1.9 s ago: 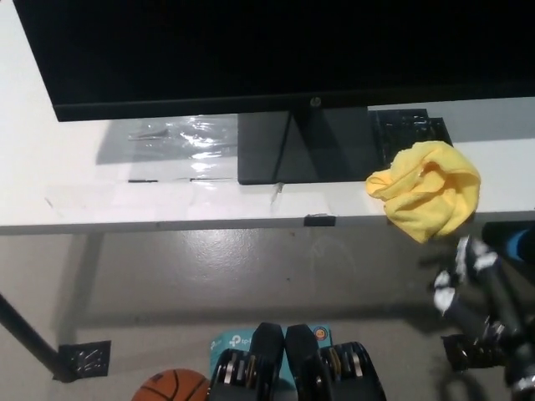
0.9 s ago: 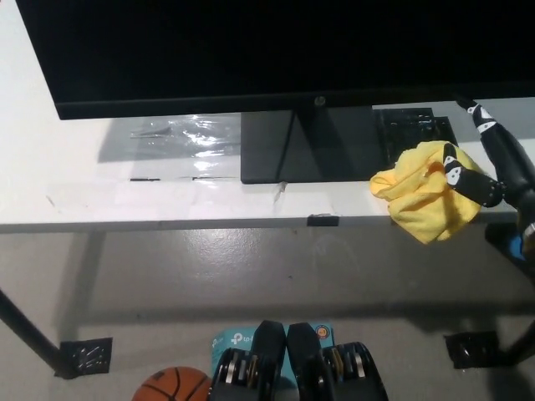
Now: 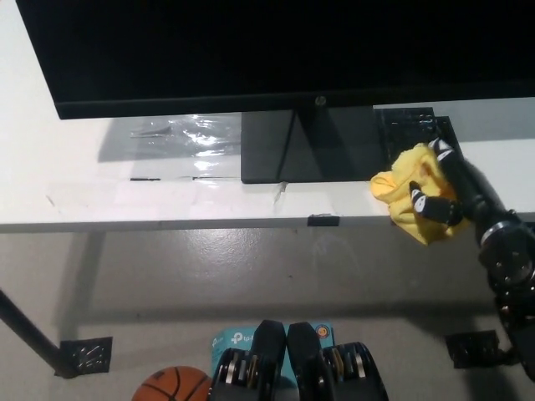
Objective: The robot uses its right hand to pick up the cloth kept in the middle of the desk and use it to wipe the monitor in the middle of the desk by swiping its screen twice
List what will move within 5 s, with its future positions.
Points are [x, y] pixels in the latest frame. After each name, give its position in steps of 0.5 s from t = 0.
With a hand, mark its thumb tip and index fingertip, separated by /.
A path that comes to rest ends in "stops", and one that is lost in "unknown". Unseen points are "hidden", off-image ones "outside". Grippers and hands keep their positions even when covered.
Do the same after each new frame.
yellow cloth: [423, 194] [417, 208] [463, 224] [469, 230] [475, 228] [481, 196] [498, 83] [485, 42] [407, 29] [271, 88] [323, 62]
right robot hand: [414, 182]/[426, 143] [424, 189]/[417, 156] [471, 194]/[462, 173] [478, 200]/[474, 177] [483, 199]/[485, 171] [487, 168]/[494, 131] [512, 41]/[519, 23] [497, 3]/[502, 0] [416, 8]/[416, 1] [289, 45]/[283, 8] [338, 17]/[337, 0]

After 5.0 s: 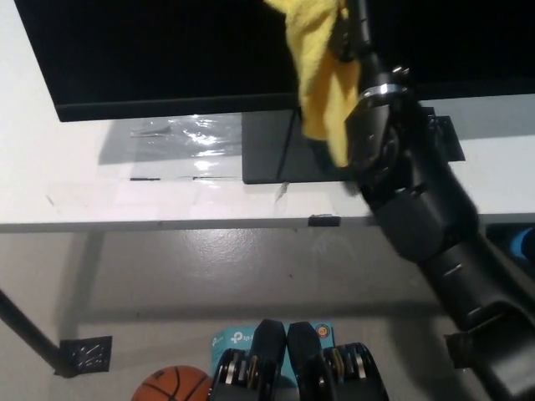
yellow cloth: [323, 62] [410, 52] [463, 81] [480, 86] [418, 72] [352, 65] [295, 27] [199, 37] [206, 99] [259, 184] [270, 200]
right robot hand: [338, 17]/[337, 0] [431, 5]/[433, 0] [491, 40]/[493, 5] [500, 40]/[503, 5] [436, 28]/[438, 0] [367, 19]/[368, 0] [312, 3]/[312, 0] [218, 8]/[213, 0] [232, 27]/[223, 6] [357, 60]/[354, 39] [448, 122]/[445, 104]

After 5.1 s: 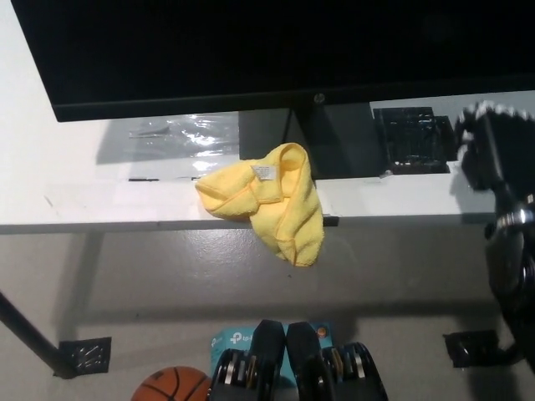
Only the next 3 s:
right robot hand: [464, 136]/[461, 119] [422, 192]/[432, 166] [420, 233]/[416, 185] [434, 333]/[431, 289] [432, 345]/[428, 309] [428, 344]/[424, 306] [425, 336]/[420, 297]

